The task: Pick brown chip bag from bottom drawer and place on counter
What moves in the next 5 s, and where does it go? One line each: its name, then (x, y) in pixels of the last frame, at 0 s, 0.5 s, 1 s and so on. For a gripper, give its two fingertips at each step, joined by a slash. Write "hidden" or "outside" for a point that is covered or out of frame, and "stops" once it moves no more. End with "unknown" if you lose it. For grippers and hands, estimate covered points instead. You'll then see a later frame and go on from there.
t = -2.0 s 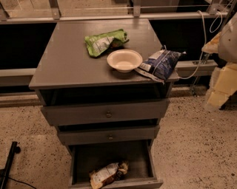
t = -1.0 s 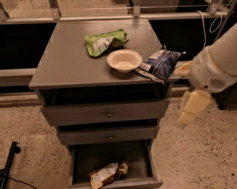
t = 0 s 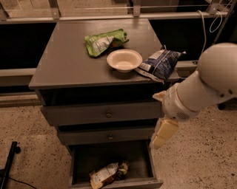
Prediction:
robot gripper: (153, 97)/(153, 148) (147, 112)/(144, 164) (144, 109)/(139, 159) (136, 111)/(131, 158) (118, 124)/(117, 166) (113, 118)/(107, 156) (109, 117)/(105, 157) (117, 137)/(115, 159) (124, 158)/(125, 160) (121, 154)/(124, 169) (116, 146)/(125, 179)

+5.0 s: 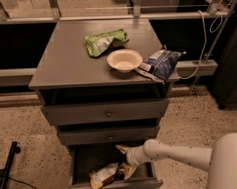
brown chip bag: (108, 174) (108, 174) (108, 174) (107, 173) (105, 173) (104, 171) (108, 165) (114, 162) (118, 157) (120, 148) (116, 131)
robot gripper: (116, 146)/(125, 179) (113, 149)/(121, 179) (108, 156)/(114, 177) (107, 161)/(111, 175) (106, 164)/(108, 173) (107, 164)/(109, 169) (113, 159)/(115, 165) (119, 158)/(121, 163) (123, 154)/(124, 159) (123, 144)/(125, 149) (120, 126)/(122, 131)

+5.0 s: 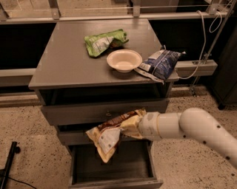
brown chip bag: (116, 131) (110, 125) (105, 118) (74, 100) (44, 80) (38, 66) (36, 58) (47, 52) (62, 55) (62, 67) (62, 69)
robot gripper: (120, 126)/(122, 131) (116, 118)/(118, 124) (111, 111)/(113, 117) (81, 87)/(85, 93) (49, 62)/(56, 67) (36, 48)/(42, 53) (32, 41)/(37, 44) (44, 38)/(49, 41) (60, 40)/(65, 44) (65, 55)/(73, 62) (59, 49)/(85, 70)

